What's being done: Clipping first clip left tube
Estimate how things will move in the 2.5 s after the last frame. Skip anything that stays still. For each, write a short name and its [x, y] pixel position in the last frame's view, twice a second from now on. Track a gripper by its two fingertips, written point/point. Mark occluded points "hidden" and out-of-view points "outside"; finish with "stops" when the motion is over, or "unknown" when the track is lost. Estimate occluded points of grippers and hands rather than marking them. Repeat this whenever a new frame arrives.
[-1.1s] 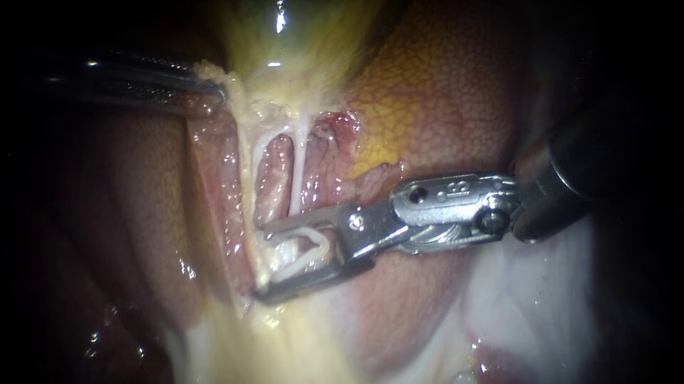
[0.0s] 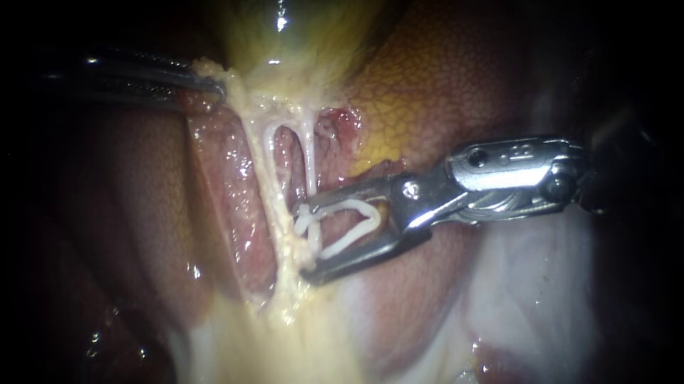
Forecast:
white plastic clip: [336, 228] [333, 224] [330, 220] [314, 240] [290, 269] [277, 281]
right gripper: [294, 208]/[305, 276] [292, 206]/[305, 270] [291, 203]/[306, 265] [271, 227]/[291, 289] [241, 262]/[269, 316] [228, 276]/[250, 321]

